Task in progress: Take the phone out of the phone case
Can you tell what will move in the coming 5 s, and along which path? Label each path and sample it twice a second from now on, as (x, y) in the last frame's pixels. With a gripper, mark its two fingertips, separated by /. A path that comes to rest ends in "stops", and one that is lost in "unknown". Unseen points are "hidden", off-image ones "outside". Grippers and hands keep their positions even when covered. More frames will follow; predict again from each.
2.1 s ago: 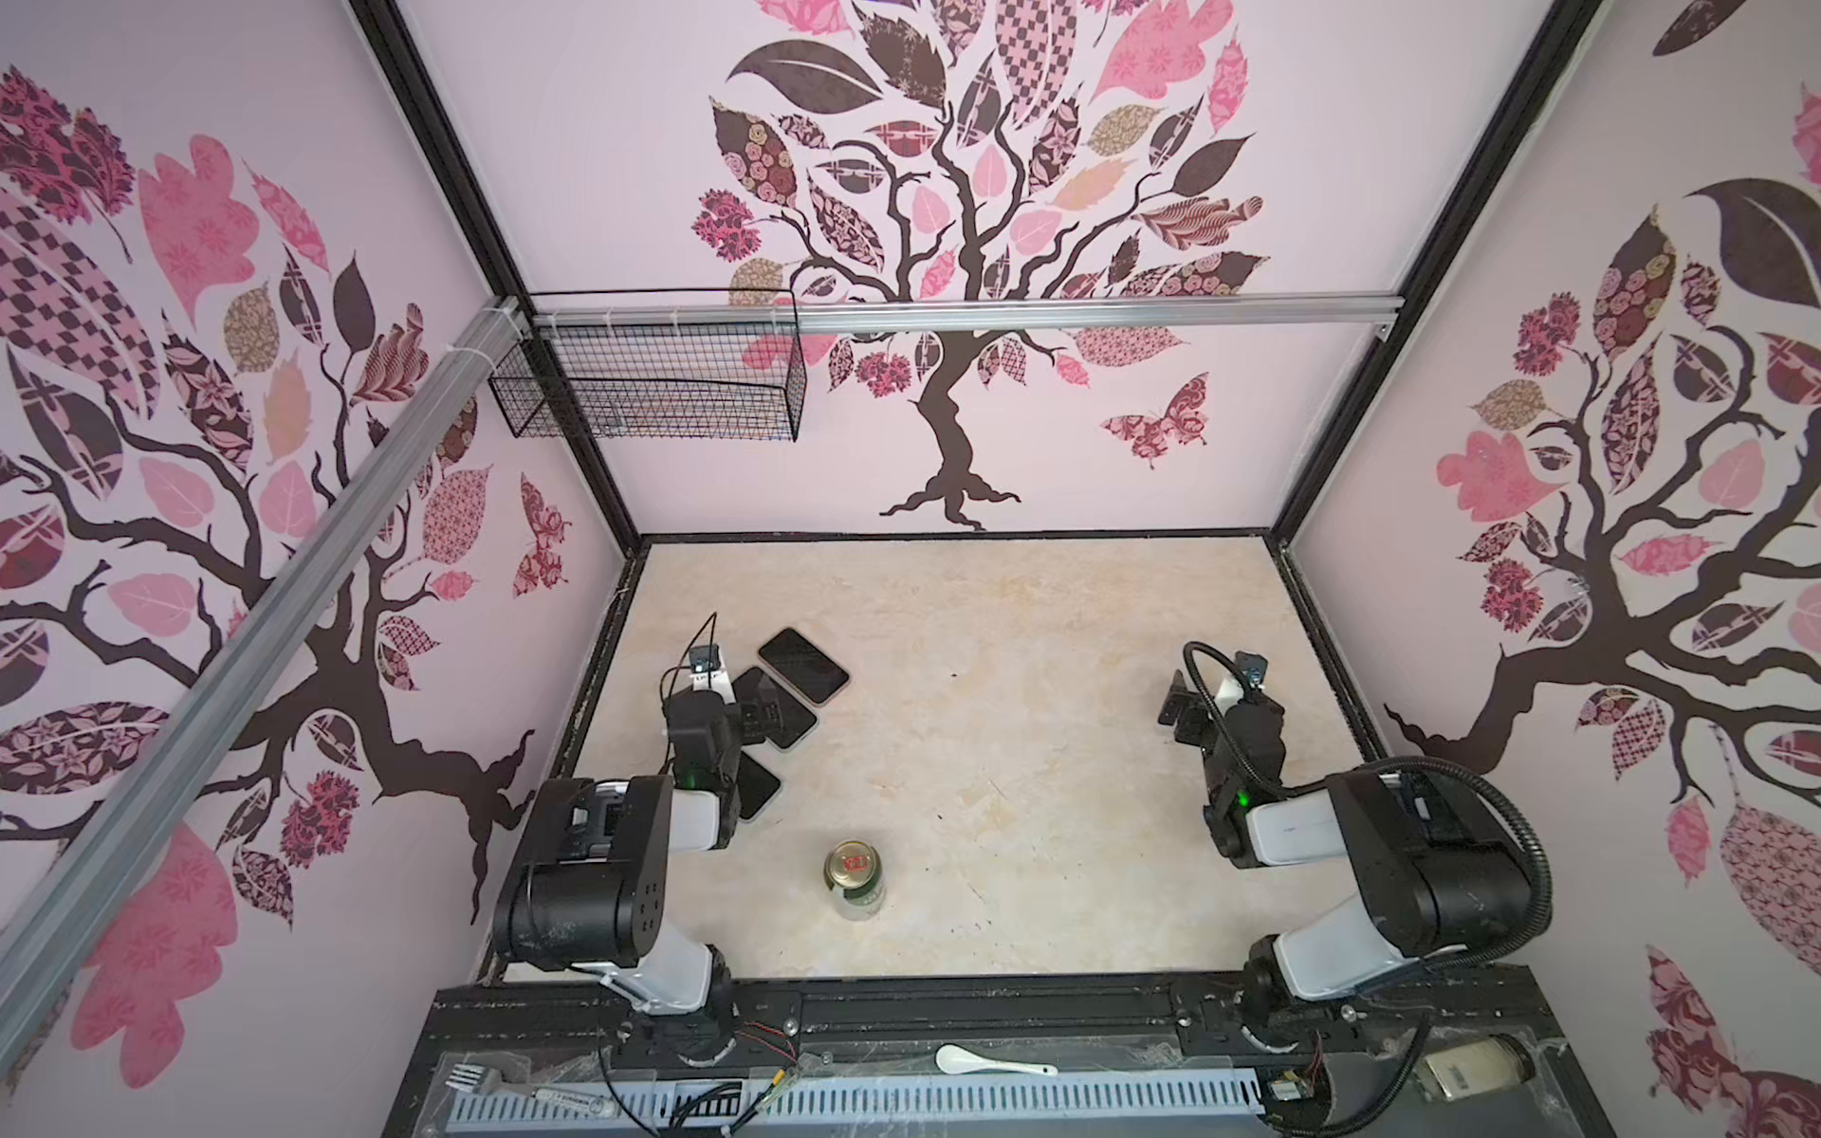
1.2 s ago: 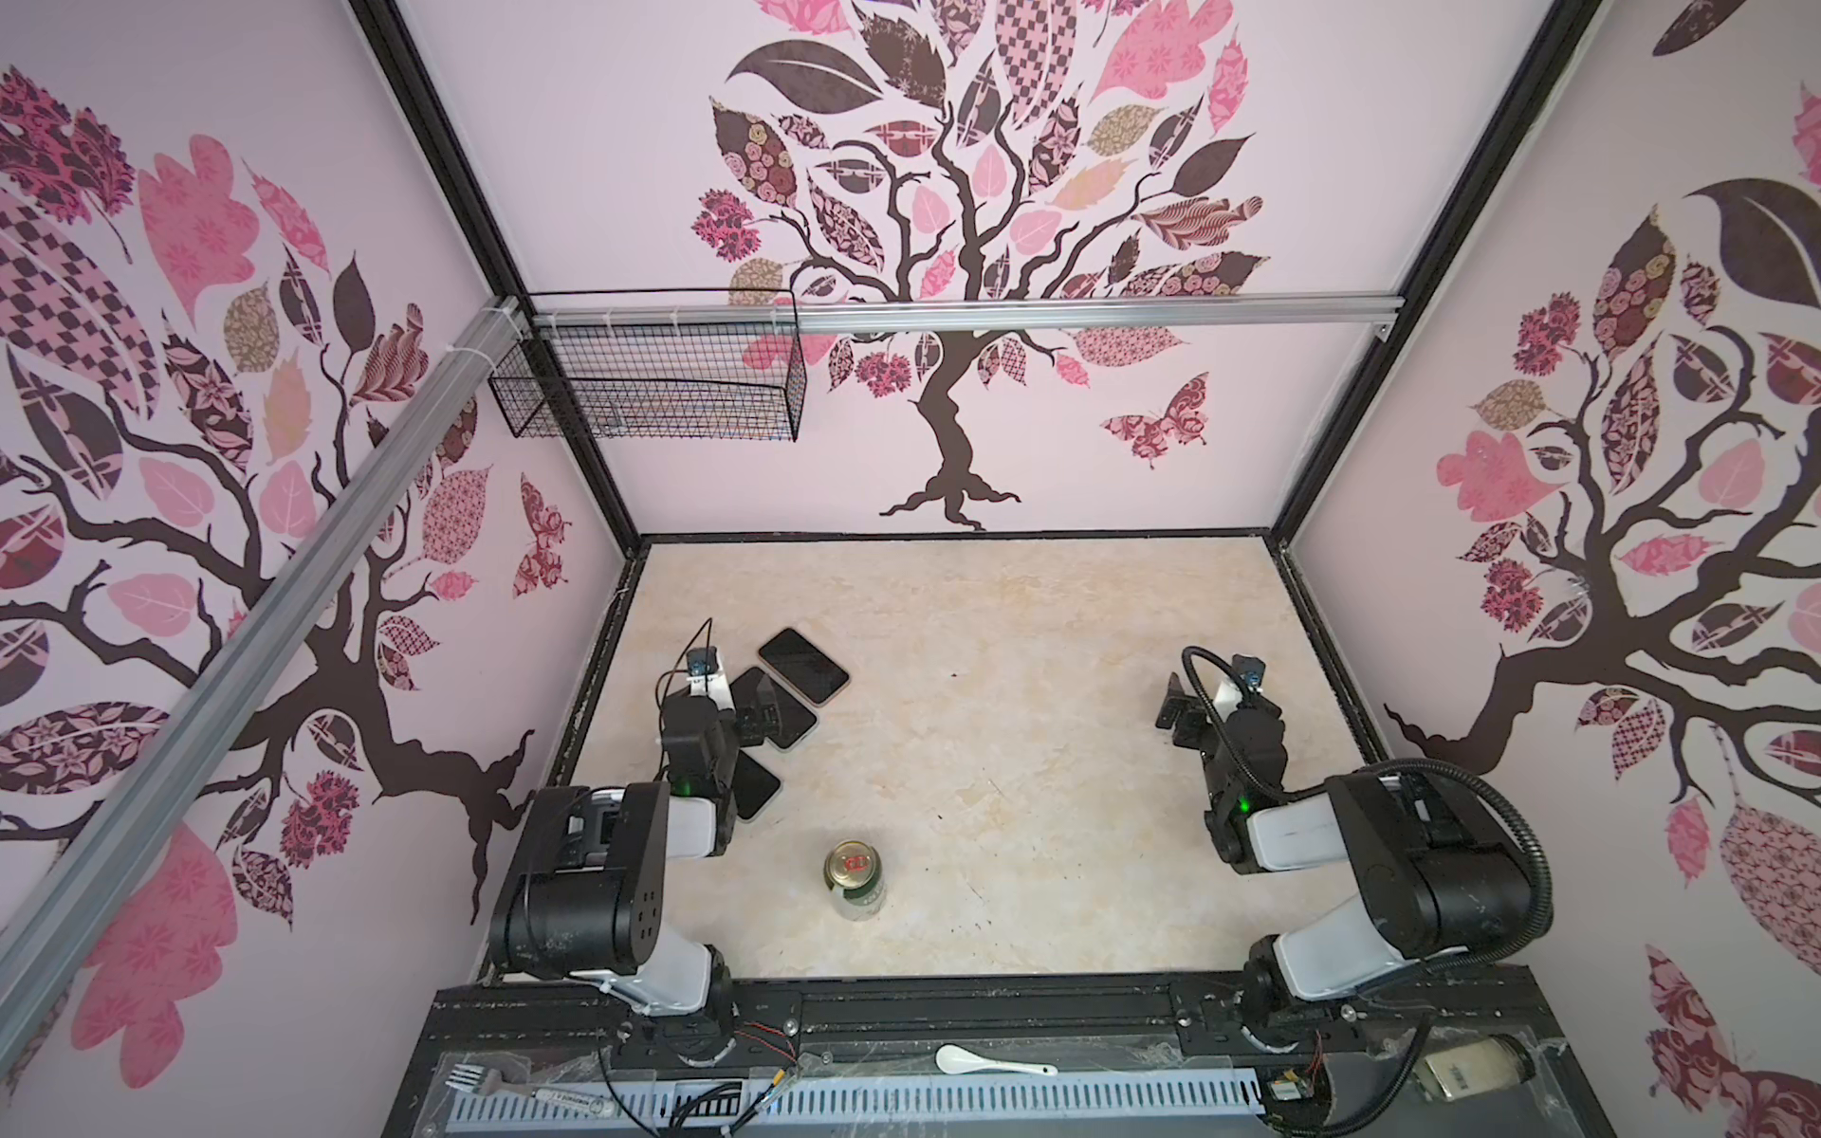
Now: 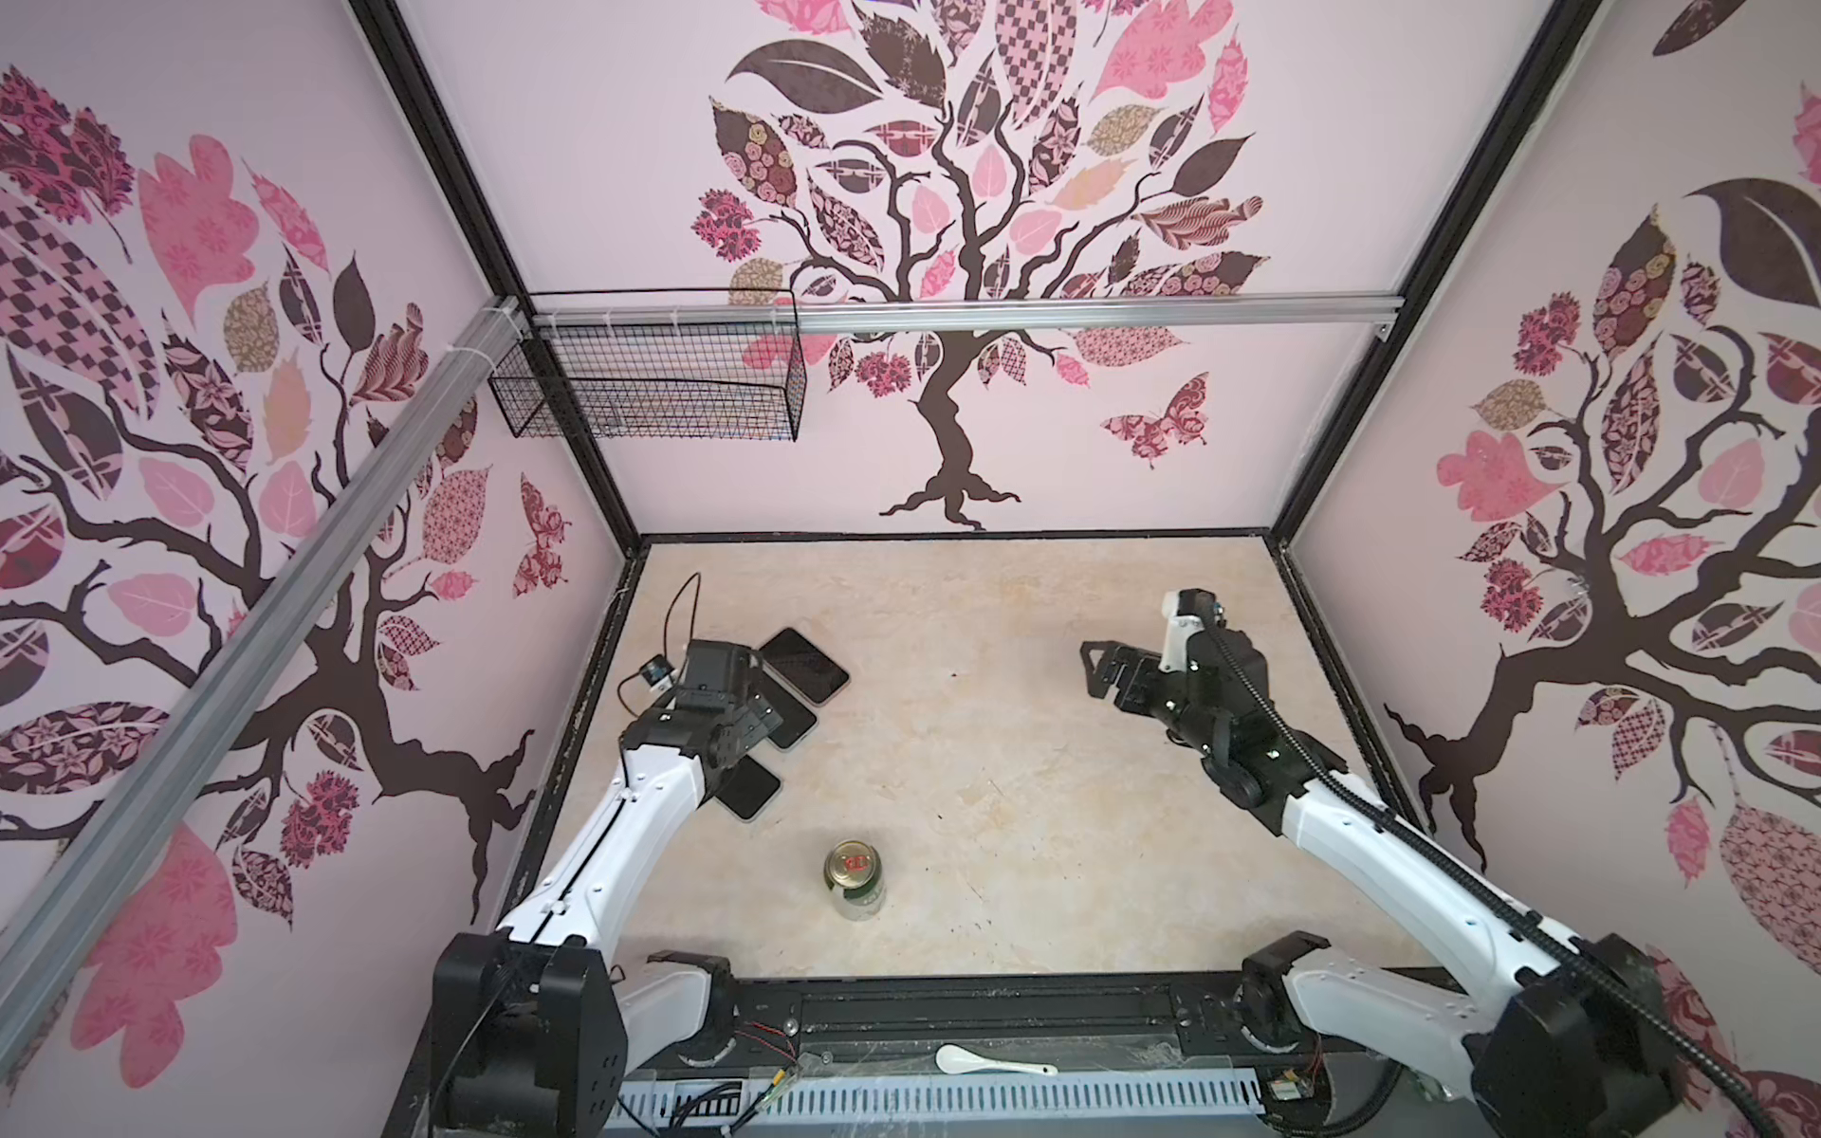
black smartphone: (731, 777) (731, 777) (731, 777) (731, 777) (731, 777) (733, 775) (738, 767) (781, 753) (836, 745) (859, 745) (871, 743)
light blue phone case: (731, 777) (731, 777) (731, 777) (731, 777) (731, 777) (733, 775) (738, 767) (781, 753) (836, 745) (859, 745) (871, 743)
robot's left gripper: (691, 762)/(750, 712) (683, 801)/(736, 747) (676, 775)/(727, 726) (677, 772)/(728, 725) (681, 772)/(728, 727) (684, 768)/(722, 731) (685, 761)/(721, 721) (733, 729)/(773, 696) (802, 711)/(843, 686) (821, 709)/(861, 686) (831, 707)/(871, 686)
robot's right gripper: (1084, 650)/(1141, 659) (1002, 732)/(1061, 712) (1008, 724)/(1069, 696) (1006, 728)/(1067, 699) (1005, 729)/(1065, 700) (1005, 730)/(1065, 700) (1006, 725)/(1067, 699) (1004, 728)/(1063, 707) (930, 748)/(964, 724) (884, 720)/(903, 709) (864, 713)/(873, 709)

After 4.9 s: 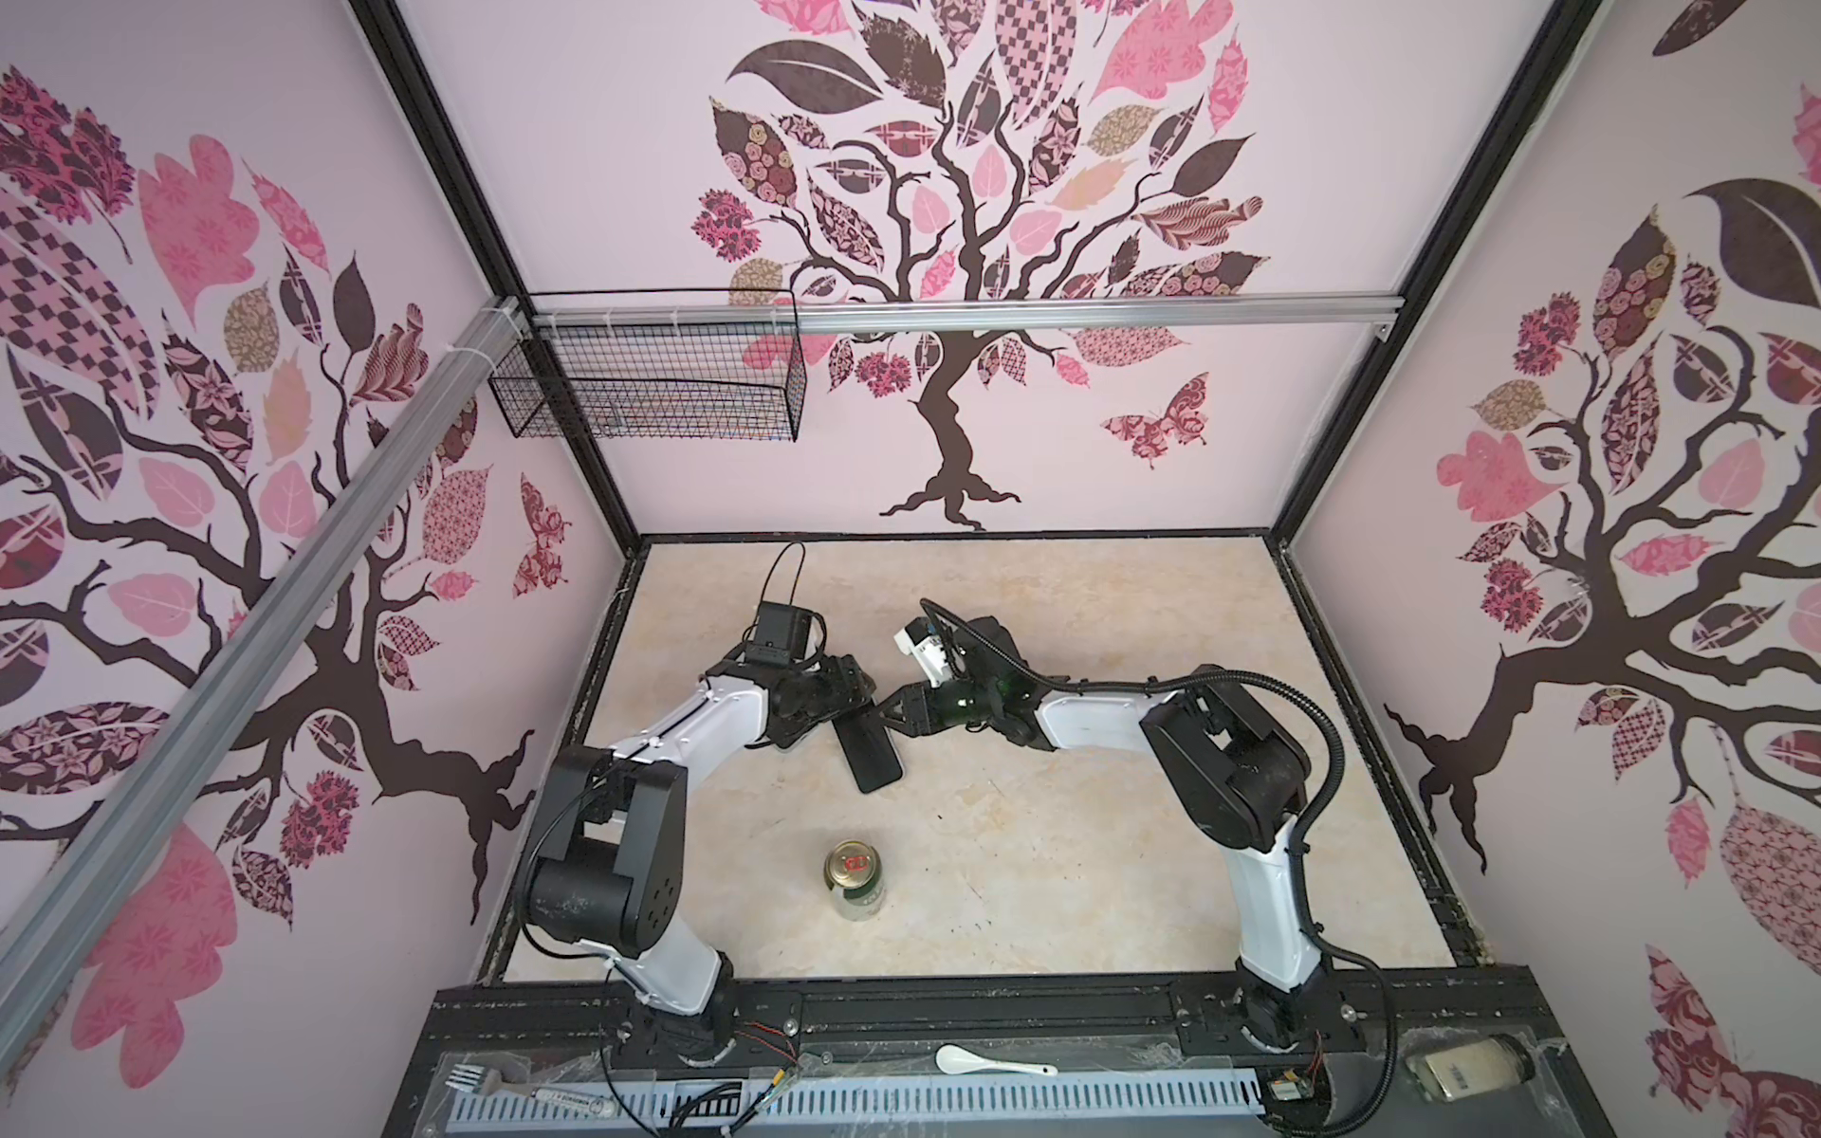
black smartphone: (868, 745) (904, 720) (945, 692) (1009, 664) (1030, 645) (1052, 627) (1070, 616) (1082, 612) (1082, 614) (1078, 620) (1010, 612)
light blue phone case: (868, 745) (904, 720) (945, 692) (1009, 664) (1030, 645) (1052, 627) (1070, 616) (1082, 612) (1082, 614) (1078, 620) (1010, 612)
robot's left gripper: (830, 707)/(870, 686) (834, 706)/(874, 686) (820, 638)/(877, 612) (828, 599)/(881, 582) (938, 653)/(974, 667) (997, 660)/(1014, 678) (1026, 665)/(1035, 677) (1032, 655)/(1037, 663) (1041, 663)/(1043, 666) (1035, 666)/(1038, 668) (976, 653)/(980, 655)
robot's right gripper: (867, 713)/(879, 707) (863, 715)/(866, 714) (905, 701)/(909, 700) (1022, 649)/(1026, 648) (1055, 644)/(1056, 641) (1092, 625)/(1090, 621) (1110, 612)/(1107, 609) (1120, 612)/(1117, 609) (1121, 617)/(1117, 614) (1122, 635)/(1111, 617) (1100, 652)/(1120, 625)

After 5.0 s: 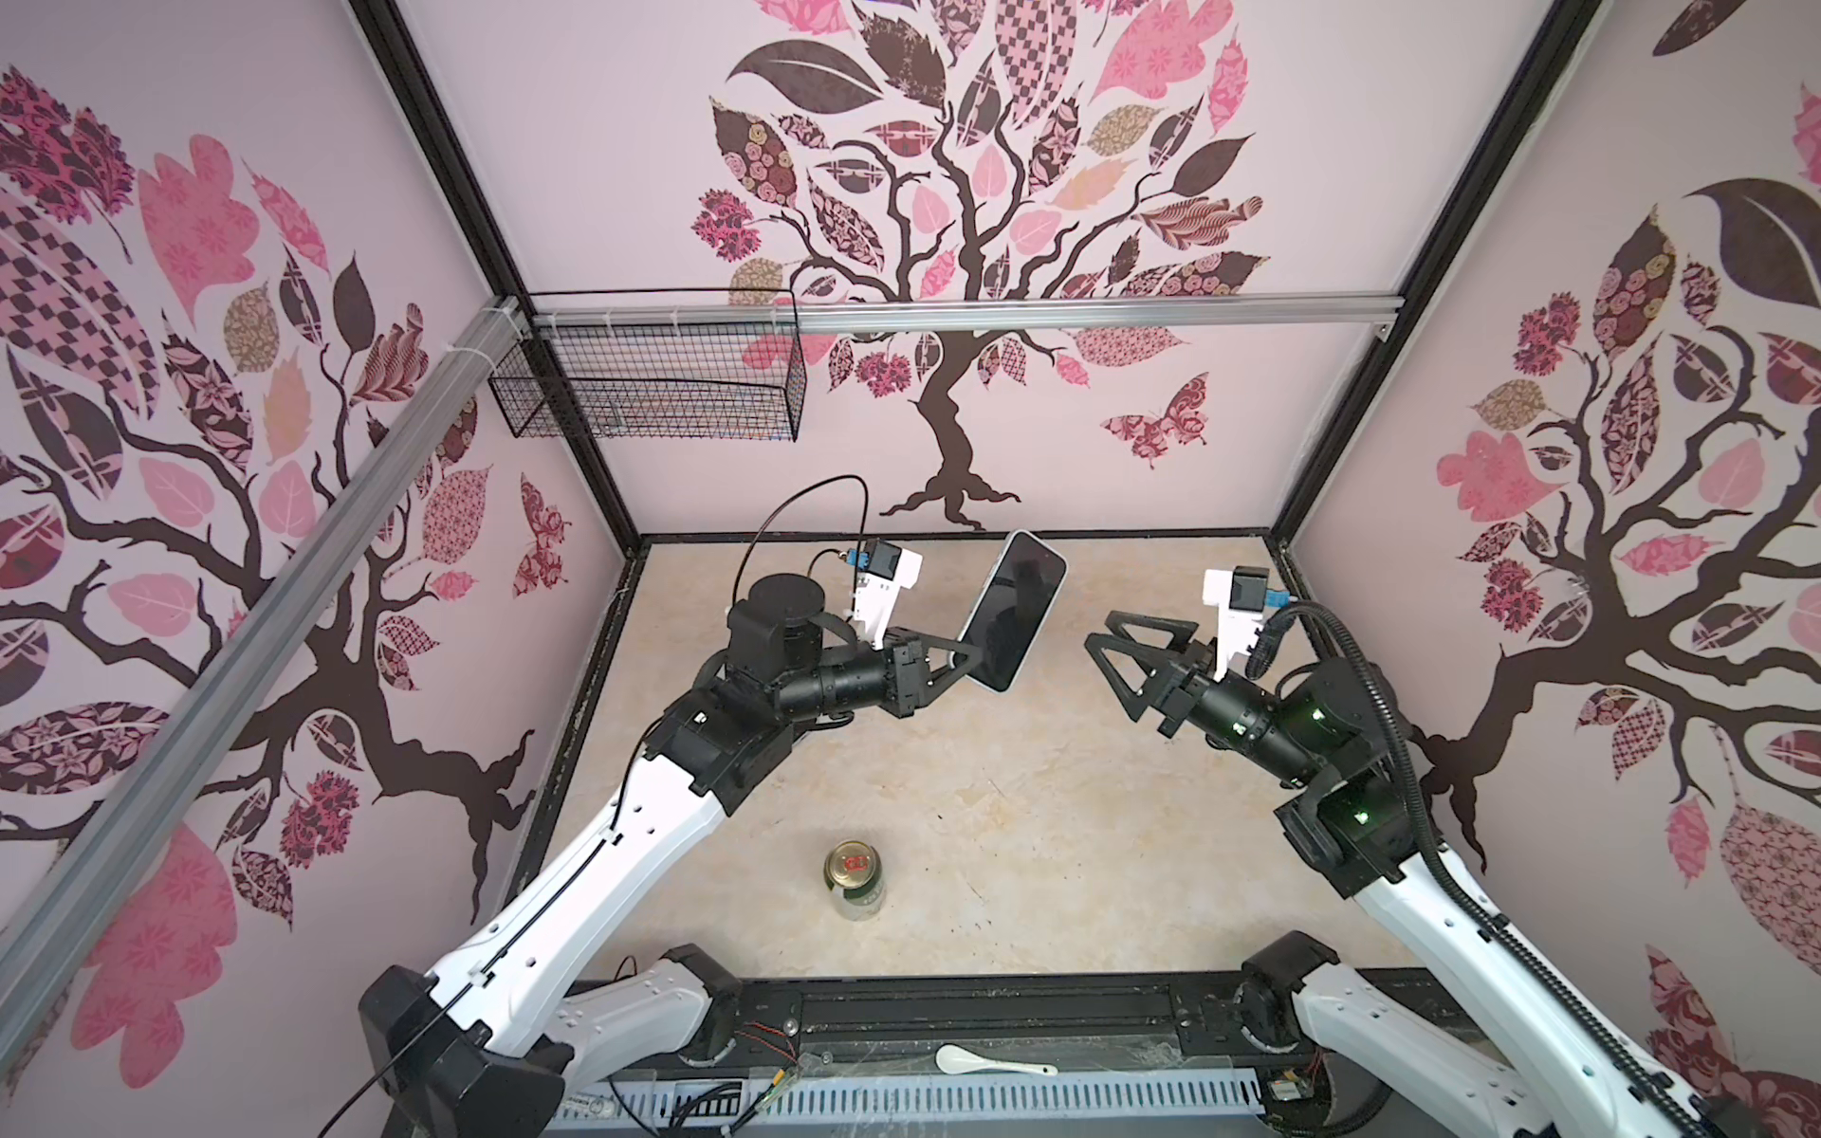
black smartphone: (1010, 612) (959, 652) (938, 691) (959, 741) (960, 759) (965, 772) (967, 782) stops
light blue phone case: (1010, 612) (959, 652) (938, 688) (959, 738) (960, 756) (965, 769) (967, 779) stops
robot's left gripper: (976, 653)/(981, 655) (920, 682)/(926, 687) (901, 714)/(907, 719) (907, 753)/(911, 760) (909, 768)/(911, 775) stops
robot's right gripper: (1100, 652)/(1120, 625) (1063, 679)/(1089, 641) (1038, 734)/(1051, 689) (1038, 750)/(1040, 700) (1041, 790)/(1033, 735) (1045, 813)/(1034, 760) (1041, 815)/(1033, 782) (1037, 810)/(1033, 792) stops

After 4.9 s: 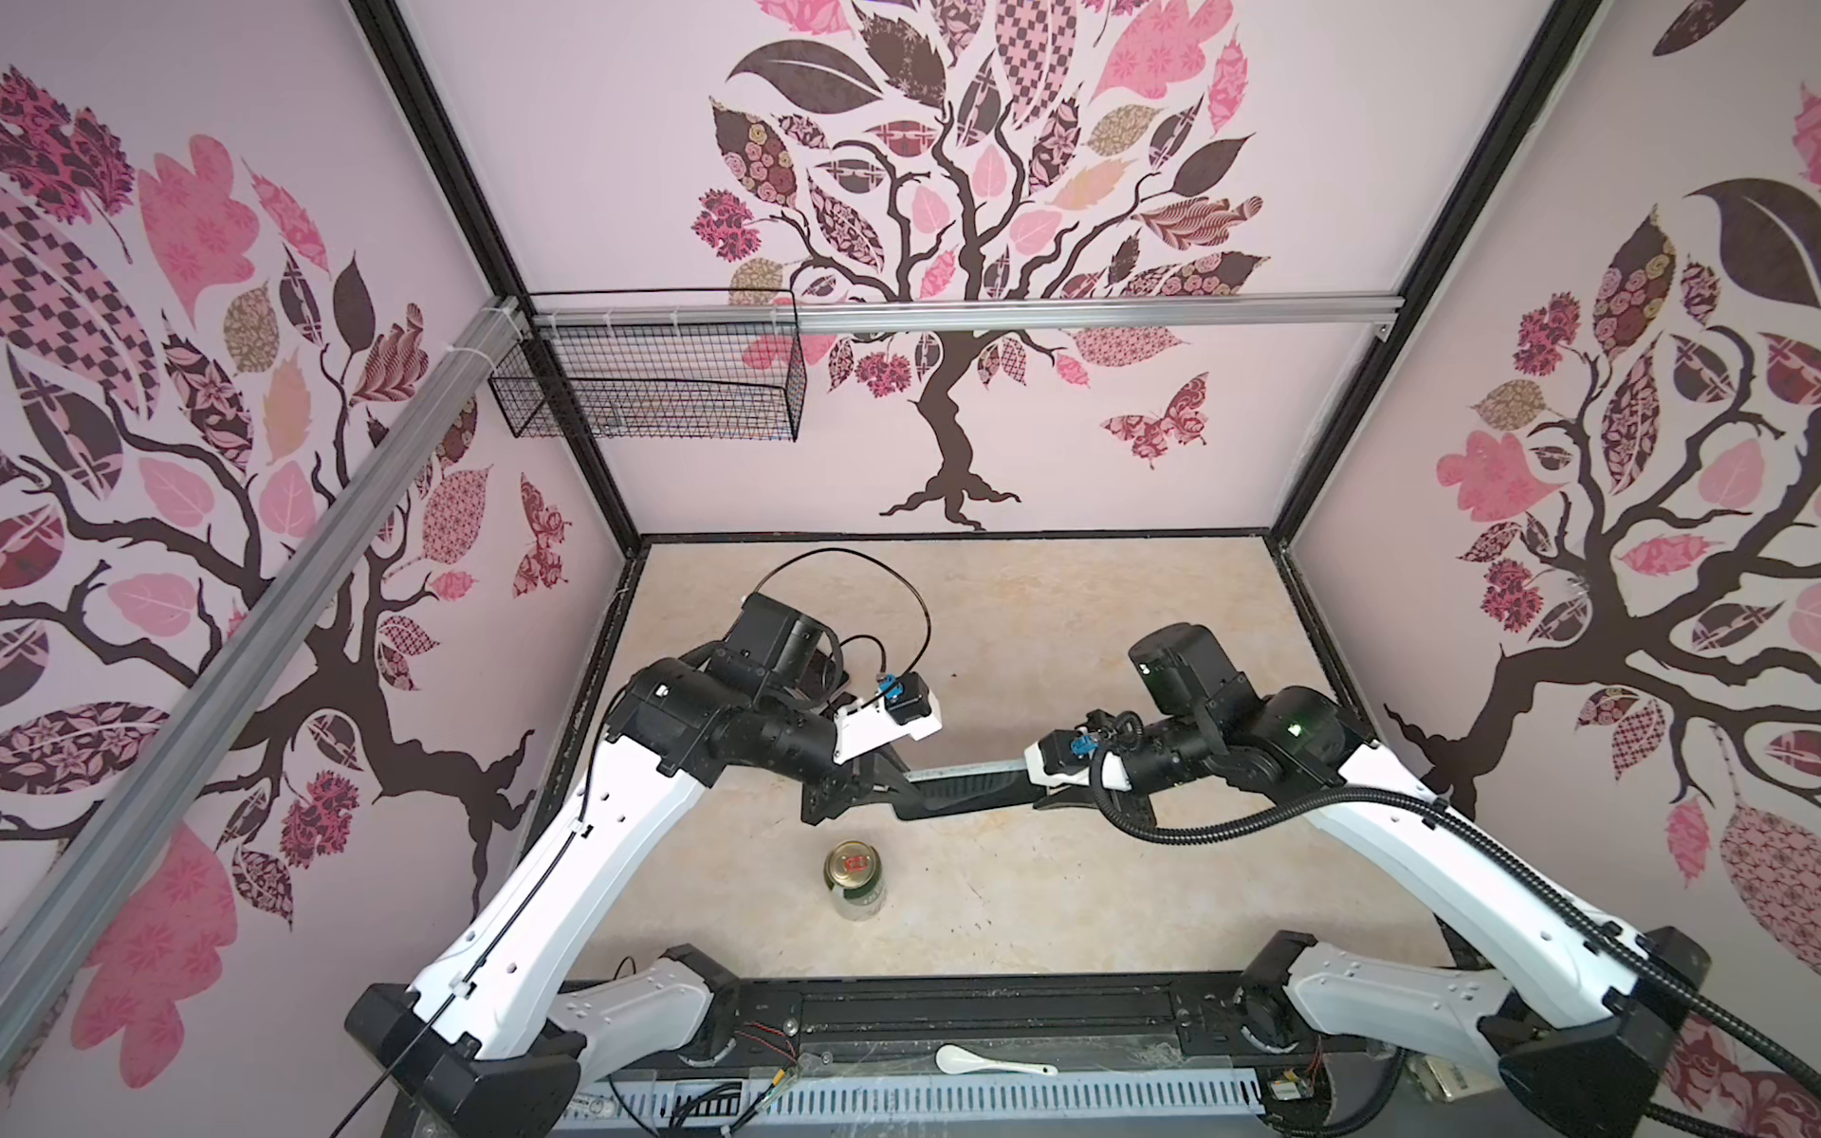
black smartphone: (967, 791) (976, 782) (983, 782) (987, 782) (985, 782) (986, 779) (988, 767) (992, 741) (972, 669) (987, 660) (998, 665)
light blue phone case: (967, 788) (976, 780) (983, 780) (987, 780) (985, 780) (986, 776) (988, 764) (992, 739) (972, 666) (987, 659) (998, 663)
robot's left gripper: (913, 783)/(914, 791) (925, 763)/(926, 771) (933, 749)/(933, 757) (940, 738)/(940, 745) (940, 740)/(940, 747) (940, 740)/(939, 747) (941, 740)/(940, 746) (941, 720)/(940, 727) (908, 660)/(909, 667) (927, 677)/(928, 685) (937, 684)/(938, 692)
robot's right gripper: (1037, 810)/(1034, 800) (1042, 815)/(1040, 803) (1047, 825)/(1044, 813) (1047, 835)/(1045, 823) (1043, 845)/(1039, 832) (1042, 828)/(1039, 817) (1048, 799)/(1047, 790) (1053, 777)/(1054, 763) (1079, 739)/(1098, 702) (1085, 743)/(1111, 694) (1093, 743)/(1116, 692)

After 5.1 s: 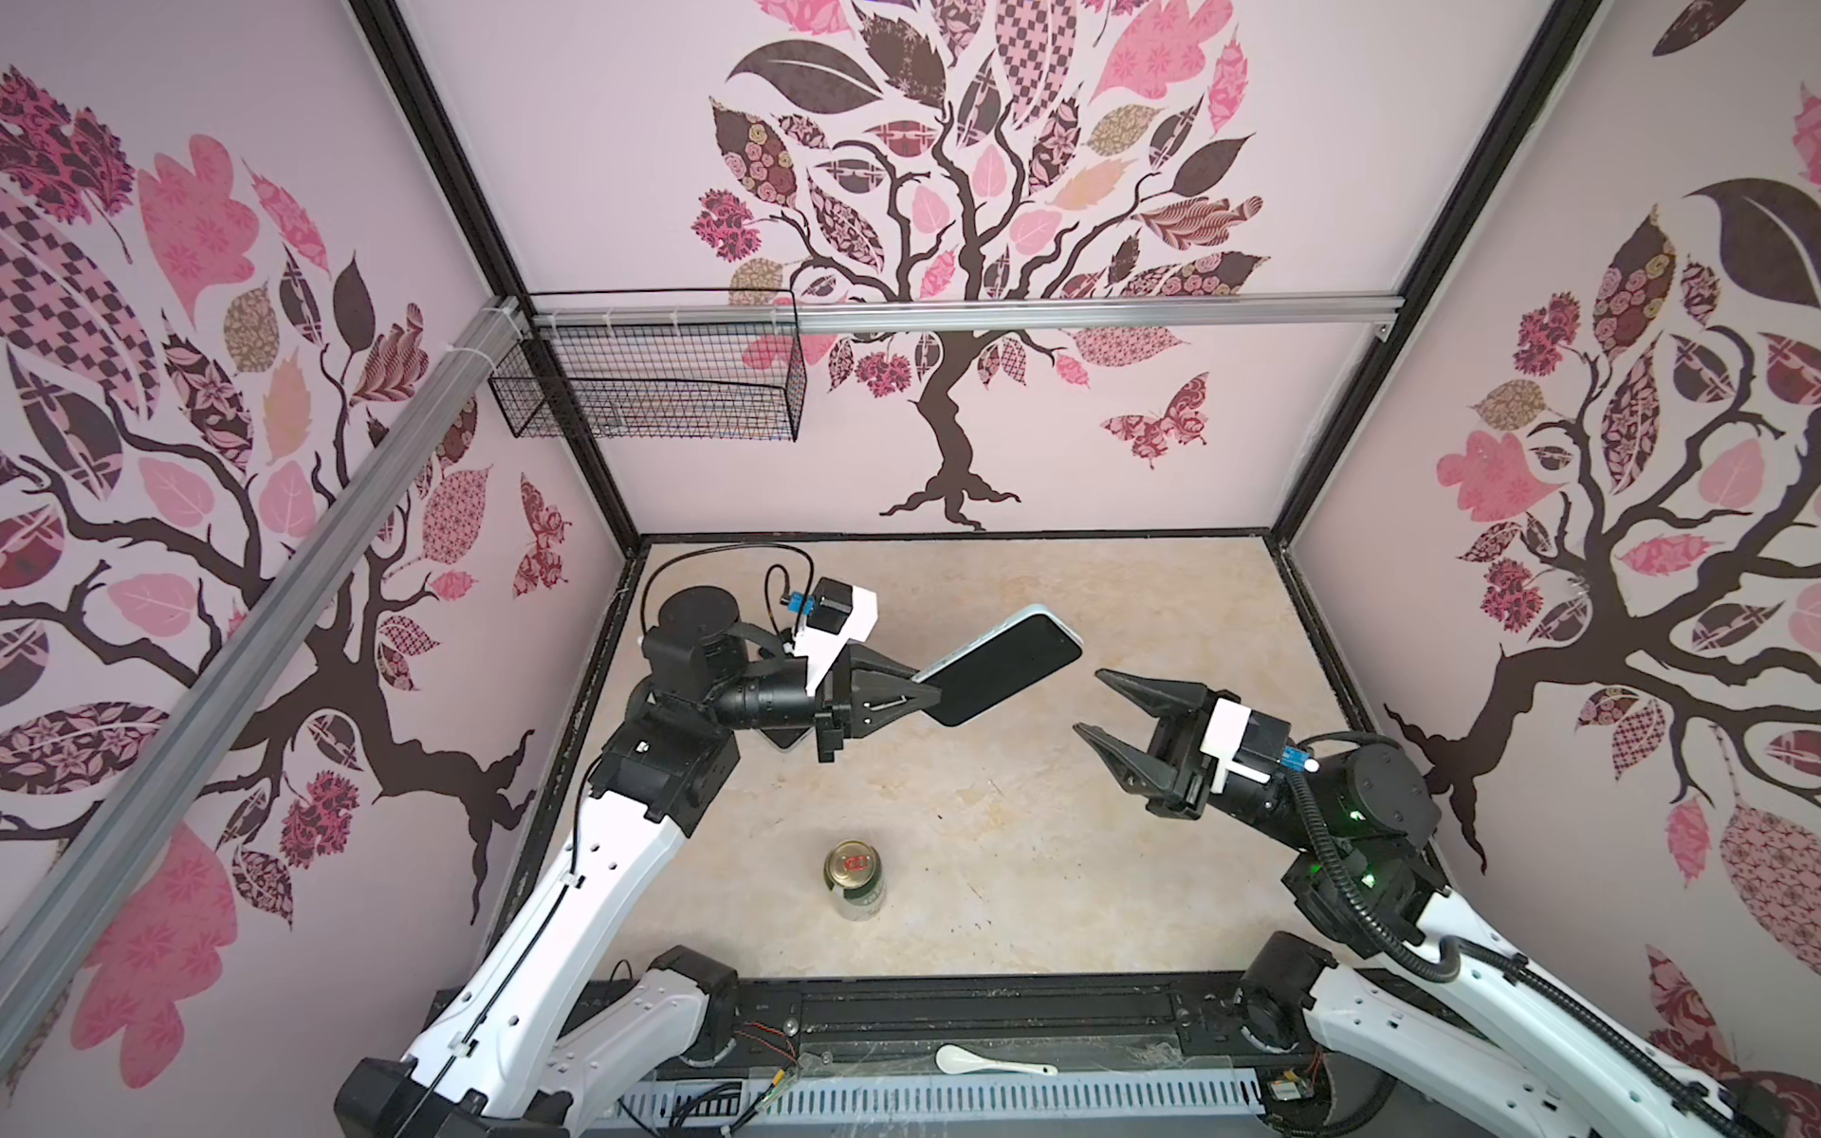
black smartphone: (999, 666) (1001, 676) (998, 683) (995, 686) (992, 688) (986, 703) (985, 717) (1003, 733) (1017, 735) stops
light blue phone case: (999, 663) (1001, 673) (998, 681) (995, 683) (989, 686) (985, 700) (985, 714) (1001, 728) (1014, 729) stops
robot's left gripper: (938, 686)/(939, 694) (940, 697)/(940, 705) (940, 709)/(940, 717) (940, 717)/(941, 724) (940, 723)/(940, 730) (939, 737)/(939, 744) (937, 759)/(937, 766) (941, 770)/(941, 777) (963, 750)/(963, 758) (965, 726)/(966, 740) (950, 649)/(973, 697)
robot's right gripper: (1093, 741)/(1116, 691) (1082, 733)/(1104, 686) (1077, 731)/(1097, 684) (1069, 720)/(1087, 676) (1058, 713)/(1075, 674) (1053, 716)/(1063, 678) (1042, 726)/(1052, 694) (1032, 762)/(1035, 732) (1045, 751)/(1043, 729) (1048, 727)/(1048, 717) (1035, 739)/(1038, 729)

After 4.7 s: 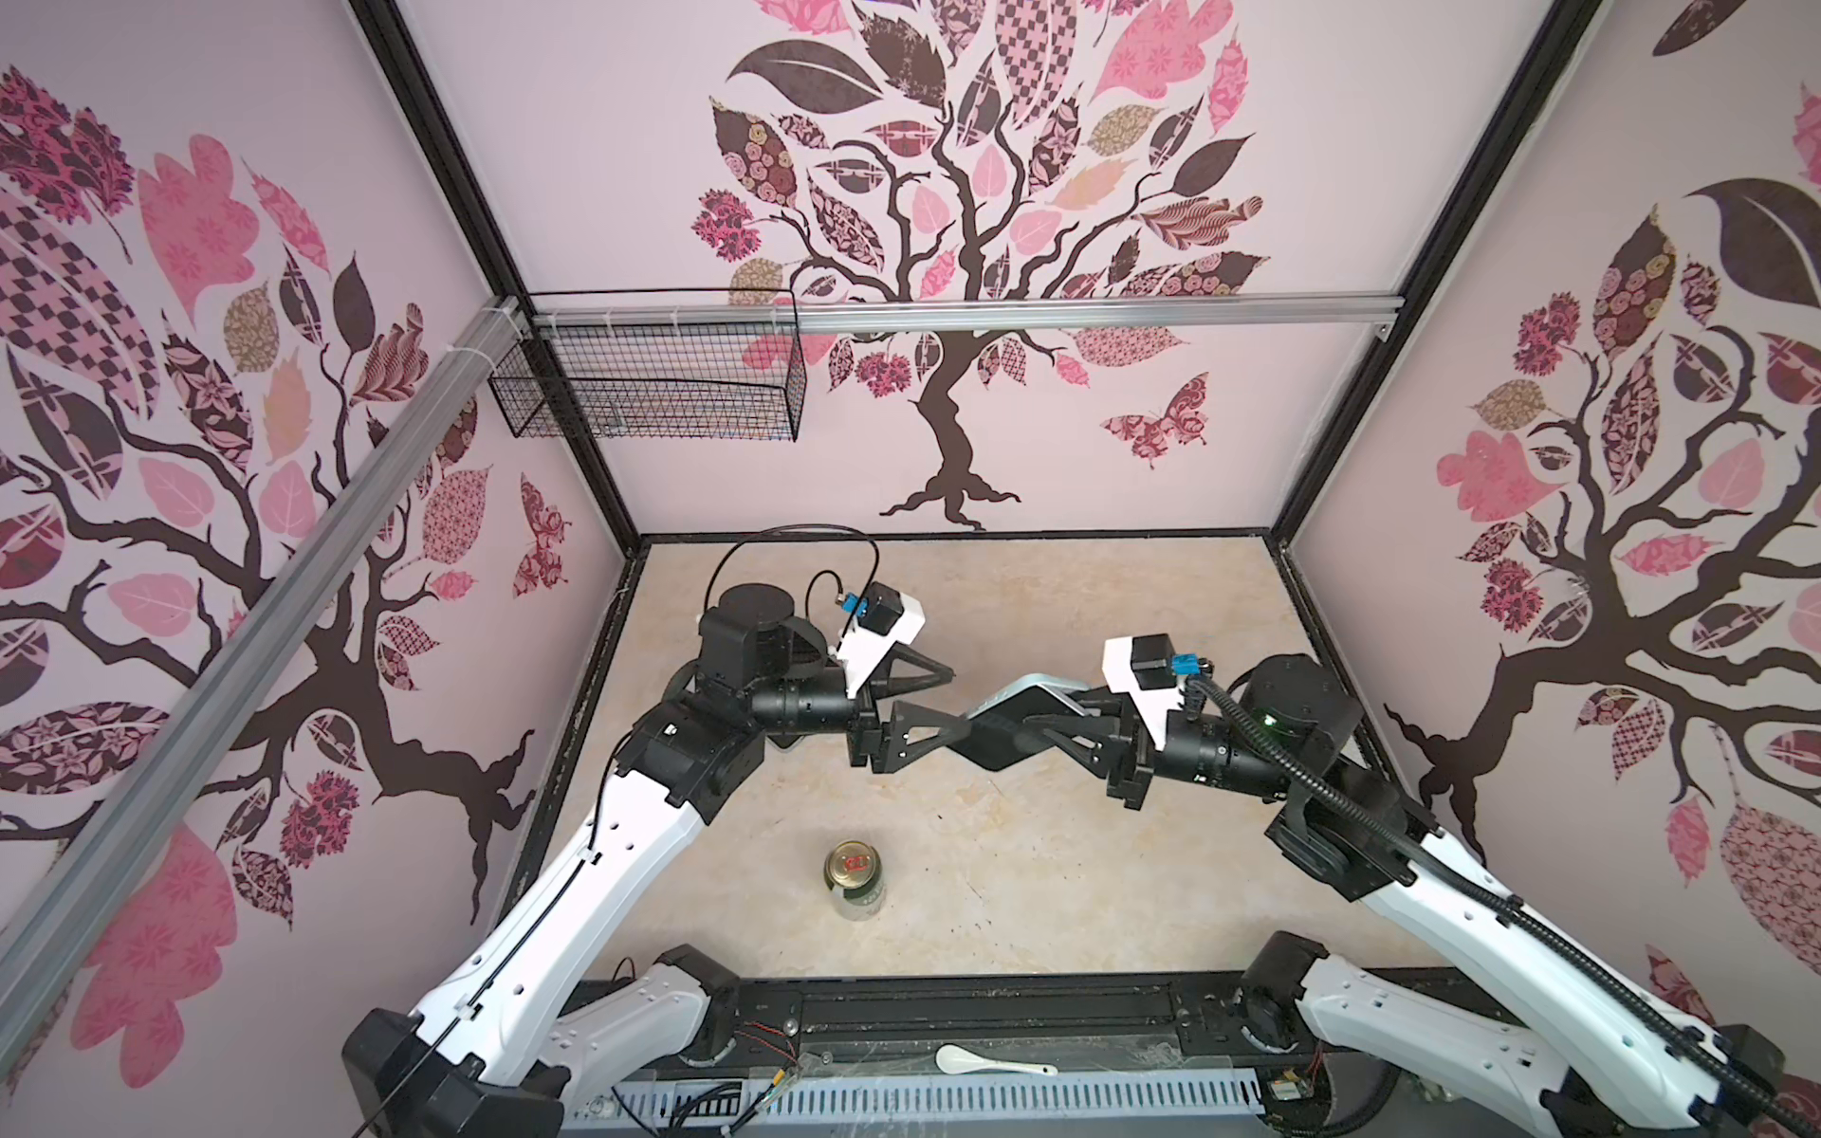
black smartphone: (1027, 728) (1033, 735) (1039, 743) (1043, 748) (1047, 754) (1059, 766) (1101, 724) (1121, 702) (1110, 707) (1088, 717) (1057, 731)
light blue phone case: (1024, 717) (1024, 723) (1024, 729) (1023, 731) (1012, 725) (968, 697) (978, 727) (995, 771) (989, 786) stops
robot's left gripper: (953, 676)/(969, 727) (957, 655)/(981, 703) (1003, 687)/(1027, 734) (1015, 698)/(1035, 735) (1026, 723)/(1027, 725) (981, 677)/(983, 679) (968, 674)/(970, 676) (1011, 746)/(1013, 747) (982, 689)/(1003, 713) (974, 679)/(990, 722) (990, 729)/(997, 770)
robot's right gripper: (1039, 730)/(1041, 720) (1031, 740)/(1033, 730) (1017, 750)/(1018, 740) (1015, 754)/(1016, 745) (1019, 757)/(1019, 747) (1024, 772)/(1025, 763) (1103, 704)/(1109, 699) (1130, 692)/(1136, 690) (1130, 698)/(1136, 695) (1084, 710)/(1086, 705) (1068, 733)/(1067, 726)

